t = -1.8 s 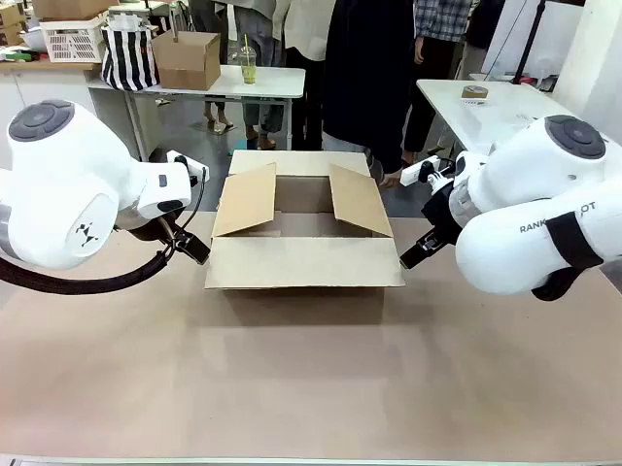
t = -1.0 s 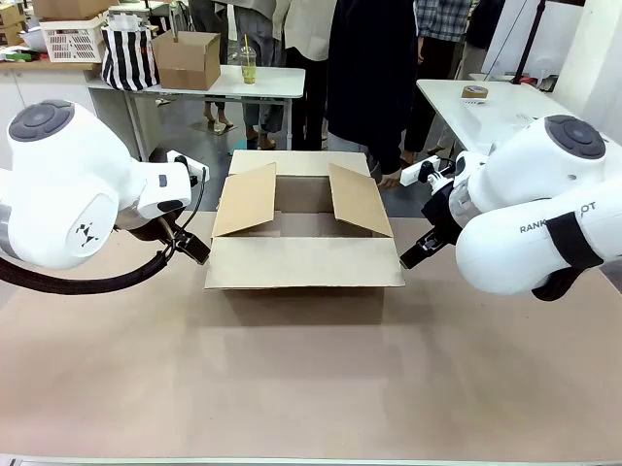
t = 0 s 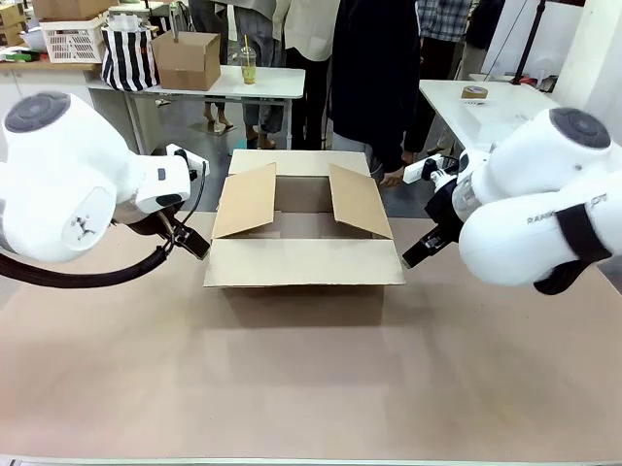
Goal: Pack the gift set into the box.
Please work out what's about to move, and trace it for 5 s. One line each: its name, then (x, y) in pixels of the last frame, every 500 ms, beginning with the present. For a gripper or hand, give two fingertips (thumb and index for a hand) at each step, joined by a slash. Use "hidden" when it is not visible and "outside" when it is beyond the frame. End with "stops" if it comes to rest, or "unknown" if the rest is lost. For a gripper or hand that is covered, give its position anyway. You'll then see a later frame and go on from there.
yellow-capped pen: hidden hidden hidden (536, 119) (536, 119) (536, 119) (536, 119) (536, 119) (543, 101) (525, 91) (483, 116)
hand on the left: (393, 183)/(380, 184) (393, 183)/(381, 184) (394, 183)/(382, 184) (395, 183)/(383, 185) (395, 183)/(382, 184) (397, 190)/(384, 192) (400, 191)/(389, 194) (392, 181)/(385, 185) (384, 174)/(378, 179) (399, 175)/(393, 181) (411, 180)/(404, 185)
hand on the right: outside outside outside outside outside outside outside (516, 102)/(526, 103) (528, 100)/(535, 100) (512, 93)/(519, 92) (476, 113)/(483, 117)
robot's left gripper: (202, 255)/(169, 233) (191, 212)/(164, 184) (187, 210)/(162, 181) (161, 190)/(157, 187) (51, 80)/(96, 134) (54, 83)/(99, 138) (50, 85)/(95, 139) (182, 103)/(171, 140) (290, 179)/(247, 181) (279, 195)/(238, 187) (275, 192)/(232, 187)
robot's right gripper: (439, 242)/(407, 262) (492, 217)/(449, 229) (497, 215)/(453, 229) (501, 196)/(481, 167) (564, 145)/(595, 68) (564, 149)/(593, 72) (569, 150)/(598, 72) stops

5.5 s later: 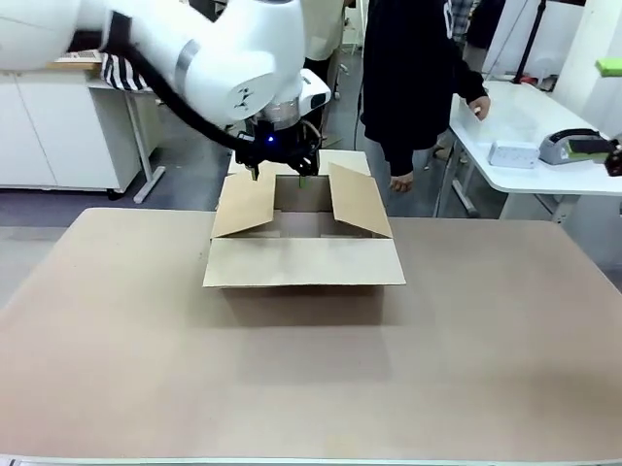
grey pouch with black zipper: (571, 148) (571, 148) (571, 148) (571, 148) (571, 148) (571, 148) (571, 148) (571, 148) (567, 122) (563, 83) hidden
small white case: (513, 155) (513, 155) (513, 155) (525, 123) (525, 108) (512, 119) (499, 130) (499, 130) (499, 130) (499, 130) hidden
hand on the left: (410, 186)/(403, 191) (471, 161)/(481, 164) (502, 153)/(521, 155) (522, 127)/(537, 124) (535, 107)/(548, 102) (535, 106)/(545, 107) (535, 106)/(542, 111) (569, 139)/(582, 136) (560, 132)/(569, 127) (565, 96)/(573, 88) outside
robot's left gripper: (305, 186)/(262, 178) (298, 202)/(258, 193) (280, 201)/(240, 190) (264, 184)/(223, 171) (234, 171)/(191, 160) (205, 167)/(158, 164) (186, 178)/(143, 183) (173, 198)/(137, 213) stops
robot's right gripper: (568, 148)/(598, 69) (568, 148)/(598, 69) (568, 148)/(598, 69) (568, 148)/(598, 69) (568, 148)/(598, 69) (569, 148)/(598, 69) (569, 148)/(598, 69) (569, 148)/(599, 69) (569, 148)/(599, 69) (553, 154)/(572, 78) (417, 161)/(377, 120)

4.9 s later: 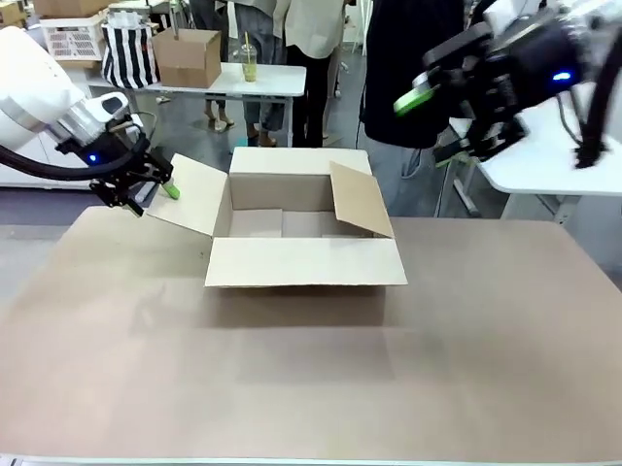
robot's right gripper: (434, 161)/(402, 110) (408, 162)/(362, 130) (408, 162)/(362, 130) (408, 164)/(360, 140) (362, 178)/(320, 169) (366, 185)/(325, 188) (366, 186)/(327, 194) (381, 169)/(342, 180) (412, 149)/(368, 158) (450, 179)/(404, 178) (462, 219)/(419, 207)

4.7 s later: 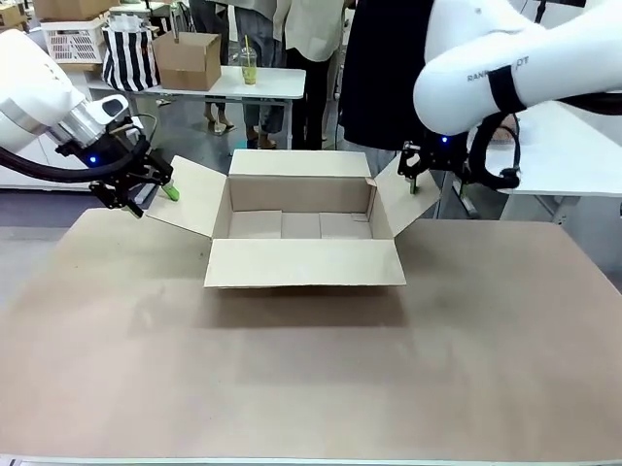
white plastic basket: (481, 123) hidden hidden hidden (324, 116) (319, 137) (312, 171) (305, 205) (302, 218) stops
grey pouch with black zipper: hidden hidden hidden hidden (317, 108) (313, 130) (308, 167) (302, 205) (299, 219) stops
small white case: hidden hidden hidden hidden (299, 121) (294, 144) (285, 181) (277, 218) (273, 233) stops
hand on the left: outside outside outside outside (266, 100)/(262, 109) (263, 120)/(258, 129) (256, 152)/(250, 163) (250, 185)/(243, 196) outside outside outside
hand on the right: (499, 134)/(505, 140) outside (410, 126)/(417, 131) (392, 115)/(402, 122) (374, 104)/(386, 112) (364, 119)/(378, 130) (359, 150)/(374, 165) (353, 181)/(371, 200) outside outside outside
robot's right gripper: (460, 196)/(415, 190) (461, 217)/(417, 205) stops

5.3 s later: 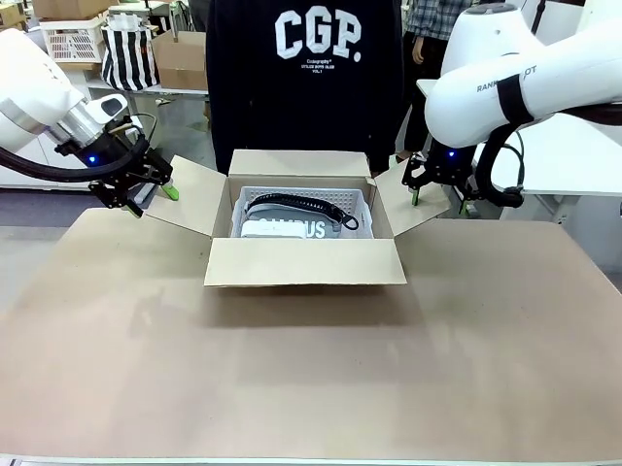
hand on the left: outside outside outside outside (230, 168)/(226, 179) (236, 177)/(231, 185) (241, 182)/(234, 190) (235, 192)/(223, 215) (237, 206)/(221, 242) (268, 200)/(260, 223) (283, 201)/(265, 232)
hand on the right: outside outside outside outside (371, 175)/(376, 184) (366, 182)/(371, 189) (360, 184)/(375, 189) (338, 181)/(359, 189) (310, 178)/(318, 195) (305, 176)/(318, 194) (321, 181)/(321, 194)
robot's left gripper: (175, 199)/(142, 214) (174, 190)/(141, 207) (102, 78)/(90, 125) (33, 58)/(59, 124) (30, 51)/(56, 118) stops
robot's right gripper: (460, 212)/(417, 202) (461, 207)/(417, 196) (489, 162)/(438, 127) (554, 173)/(545, 107) (547, 174)/(534, 108) (553, 174)/(541, 107) stops

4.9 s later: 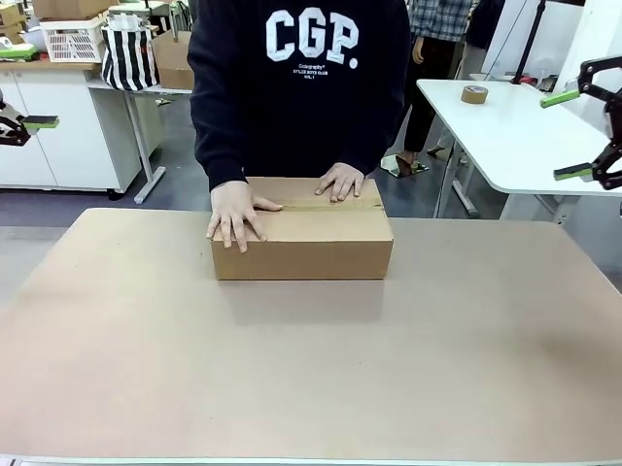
brown cardboard box: (302, 229) (305, 238) (316, 261) (318, 270) (317, 274) stops
hand on the left: (282, 207)/(265, 240) (286, 179)/(264, 200) (293, 199)/(266, 209) (294, 209)/(266, 216) stops
hand on the right: (320, 182)/(317, 193) (327, 179)/(340, 197) (341, 200)/(361, 211) (345, 209)/(366, 217) (346, 213)/(368, 221) stops
robot's left gripper: (29, 53)/(56, 120) (29, 53)/(56, 120) (29, 53)/(56, 120) (29, 53)/(56, 120) (28, 53)/(56, 120) (28, 53)/(56, 120) (89, 82)/(112, 138) (204, 150)/(225, 155) (210, 162)/(232, 161) (221, 174)/(232, 154) (237, 181)/(243, 158)
robot's right gripper: (553, 174)/(540, 108) (553, 174)/(540, 108) (553, 174)/(540, 108) (553, 174)/(540, 108) (553, 174)/(540, 108) (553, 174)/(540, 108) (514, 172)/(495, 117) (431, 179)/(416, 162) (438, 179)/(428, 170) (406, 158)/(403, 174) (369, 162)/(361, 179)

